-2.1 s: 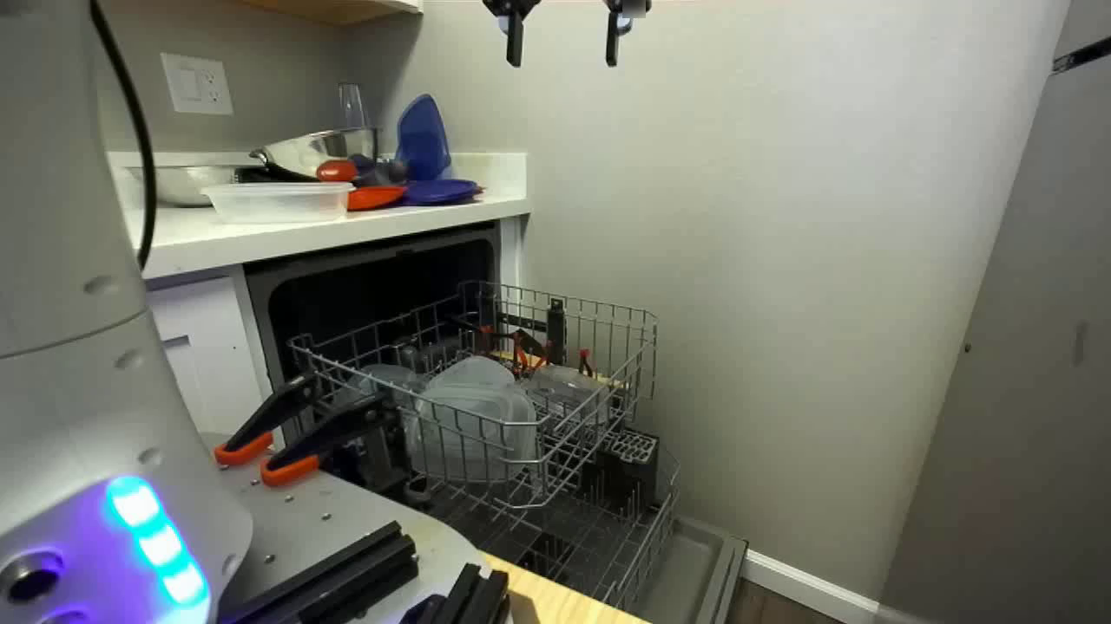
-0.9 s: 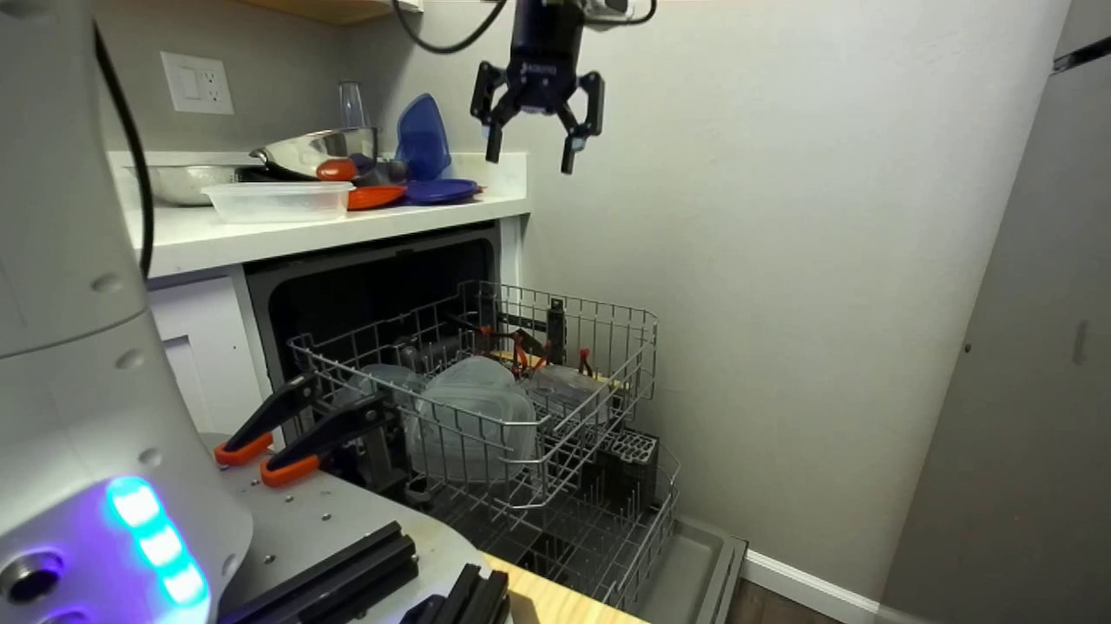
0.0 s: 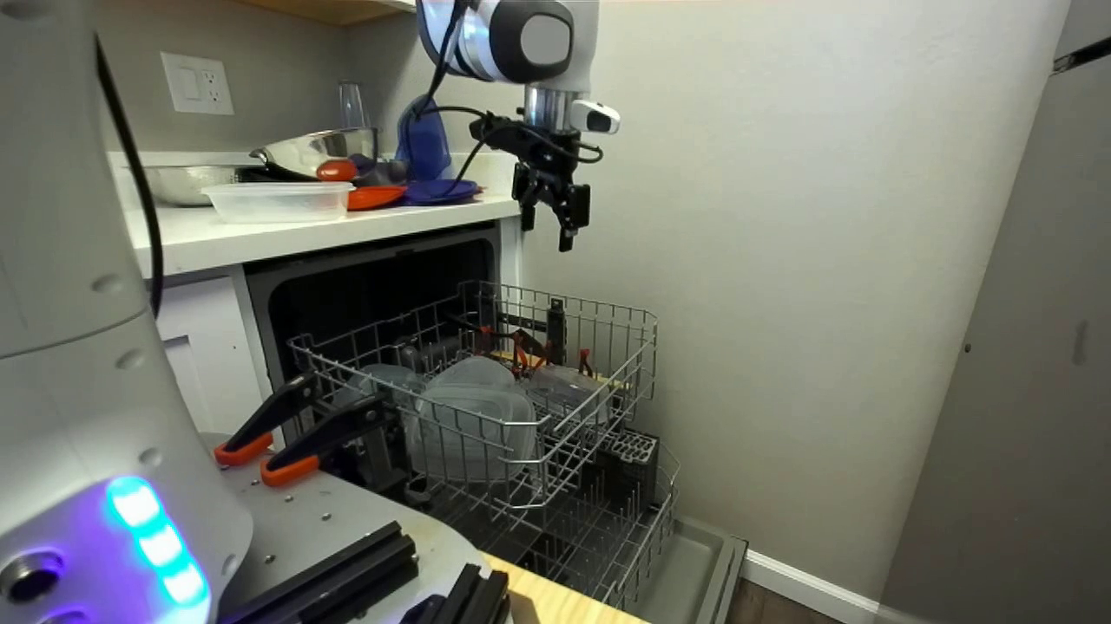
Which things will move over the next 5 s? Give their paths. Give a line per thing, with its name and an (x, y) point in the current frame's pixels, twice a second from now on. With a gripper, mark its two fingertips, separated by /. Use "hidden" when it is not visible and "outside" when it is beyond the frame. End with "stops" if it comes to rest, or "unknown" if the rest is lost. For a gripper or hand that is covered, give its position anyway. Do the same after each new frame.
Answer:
gripper: (562, 250)/(528, 232) (586, 272)/(563, 248) (577, 278)/(567, 247) (572, 272)/(558, 241) (571, 273)/(557, 241) (571, 296)/(565, 263) (564, 322)/(573, 289) (557, 337)/(575, 306) (566, 362)/(586, 331) (561, 391)/(581, 361) (585, 363)/(599, 332)

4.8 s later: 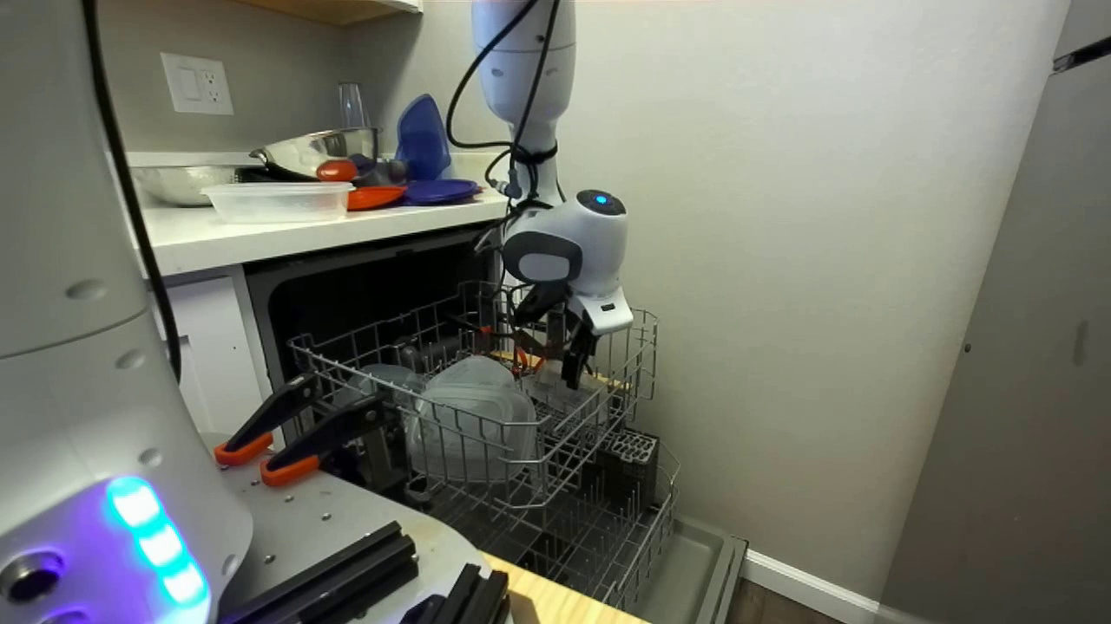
gripper: (572, 386)/(588, 356) (592, 342)/(603, 311) (574, 363)/(586, 334) (552, 408)/(569, 379) (556, 410)/(573, 380) (559, 388)/(574, 357) (558, 382)/(571, 350) (585, 341)/(592, 307) (606, 301)/(609, 267) (593, 341)/(599, 308) (585, 382)/(594, 350)

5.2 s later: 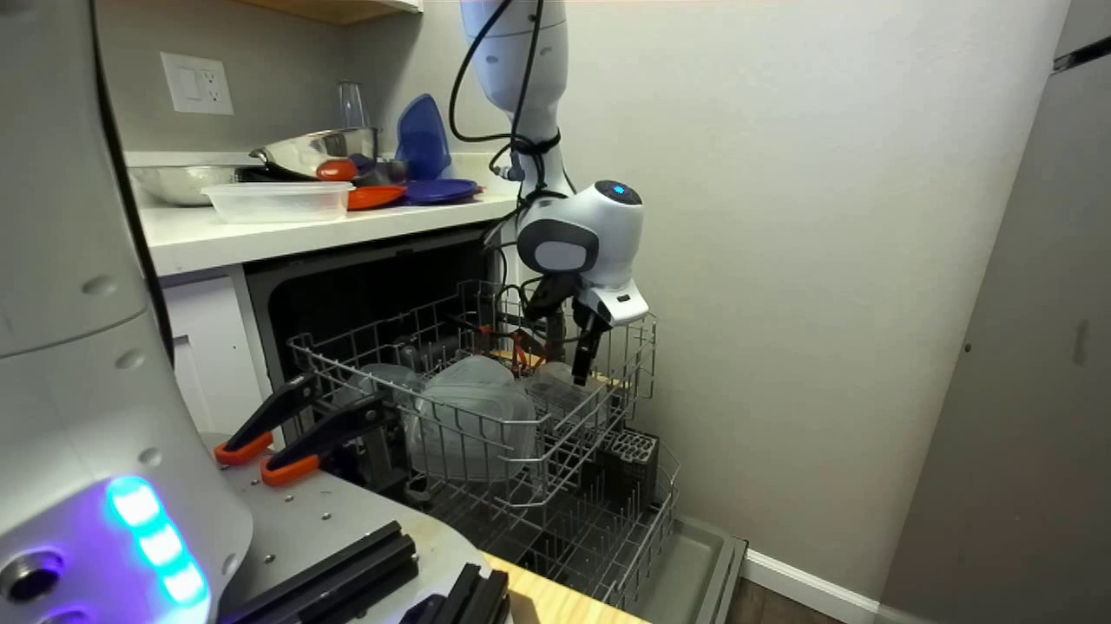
clear plastic container: (566, 400) (566, 400) (566, 400) (566, 401) (566, 403) (566, 405) (567, 407) (568, 407) (568, 395) (566, 382) (566, 377)
gripper: (579, 383)/(590, 352) (573, 381)/(585, 352) (560, 372)/(575, 346) (550, 382)/(570, 358) (561, 394)/(582, 371) (561, 394)/(579, 371) (560, 406)/(578, 379) (563, 409)/(580, 382) (582, 392)/(598, 362) (601, 363)/(614, 331) (600, 355)/(614, 323)

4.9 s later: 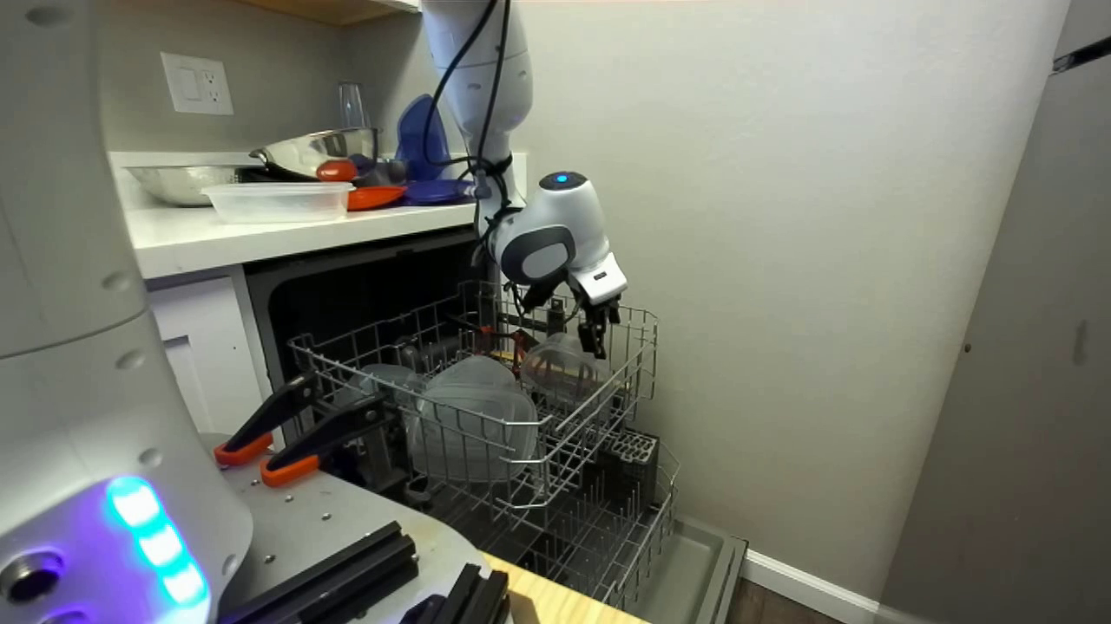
clear plastic container: (566, 378) (567, 373) (568, 393) stops
gripper: (600, 356)/(614, 324) (599, 341)/(611, 308) (589, 315)/(599, 282) (589, 318)/(599, 284) (587, 339)/(597, 306) (567, 344)/(580, 317) (564, 351)/(582, 331) (563, 369)/(583, 350) (554, 393)/(574, 373) stops

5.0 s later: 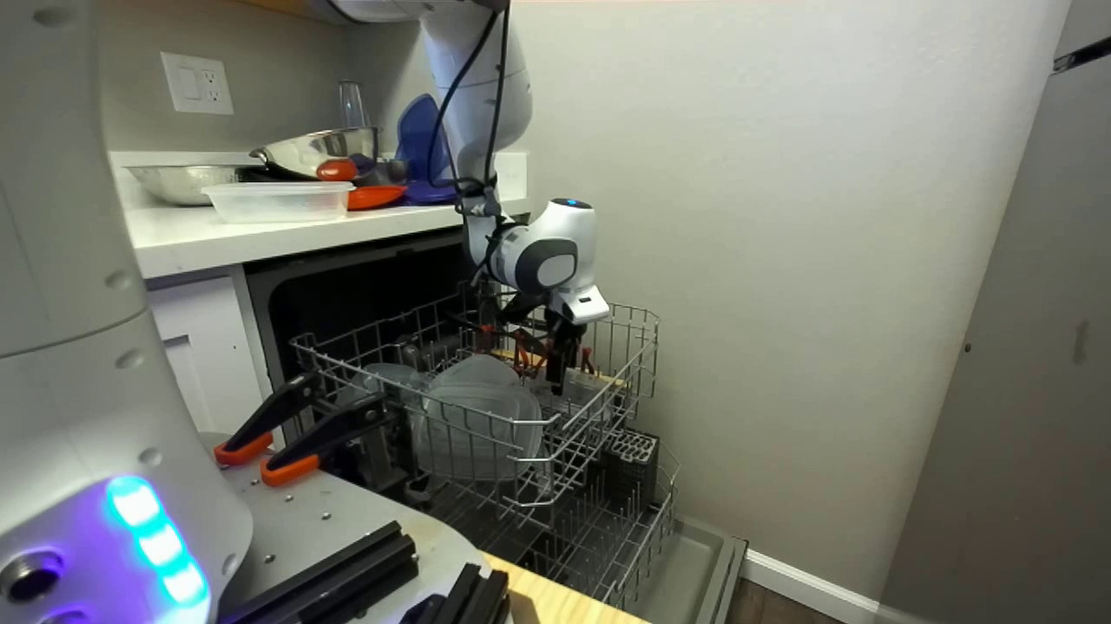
clear plastic container: (571, 400) (572, 394) (577, 382) (582, 376) stops
gripper: (557, 394)/(570, 369) (557, 379)/(567, 352) (572, 346)/(578, 318) (596, 328)/(597, 298) (596, 323)/(597, 292) (584, 296)/(587, 265) (562, 303)/(570, 277) (579, 322)/(590, 296) (594, 335)/(603, 308) (586, 341)/(596, 313) (582, 348)/(593, 320)

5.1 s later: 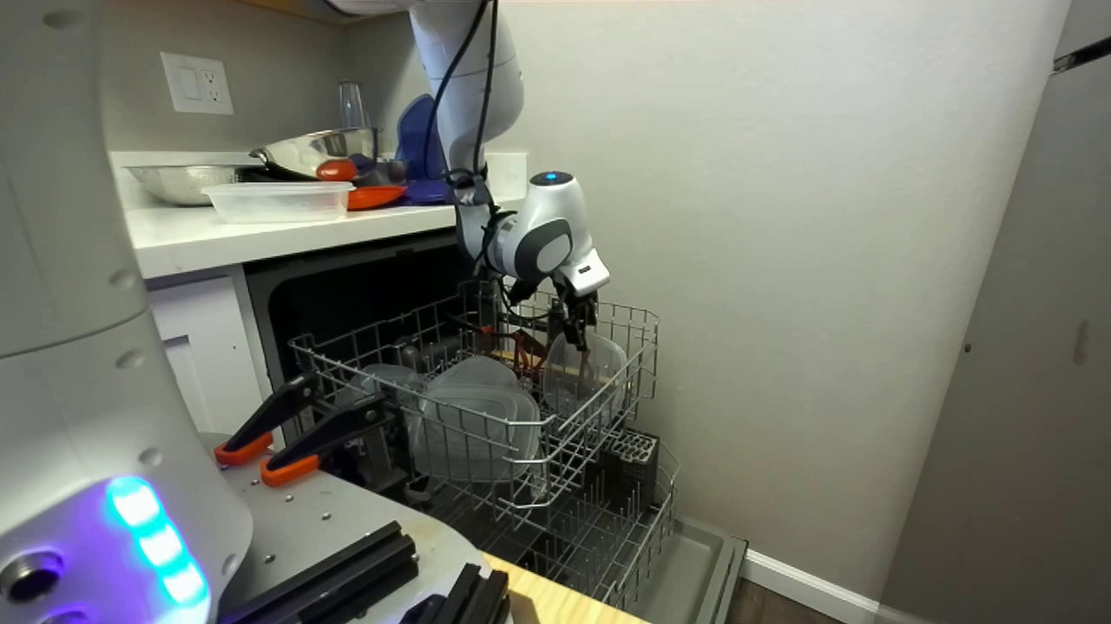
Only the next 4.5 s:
clear plastic container: (585, 376) (587, 373) (596, 345) (595, 328) (590, 331) (575, 298) (551, 247) (532, 201) (535, 172) (593, 180)
gripper: (582, 350)/(591, 325) (586, 346)/(590, 336) (597, 319)/(598, 317) (594, 301)/(595, 299) (602, 314)/(603, 313) (577, 282)/(578, 282) (539, 234)/(540, 234) (526, 208)/(527, 209) (536, 181)/(537, 182) (603, 185)/(604, 186)

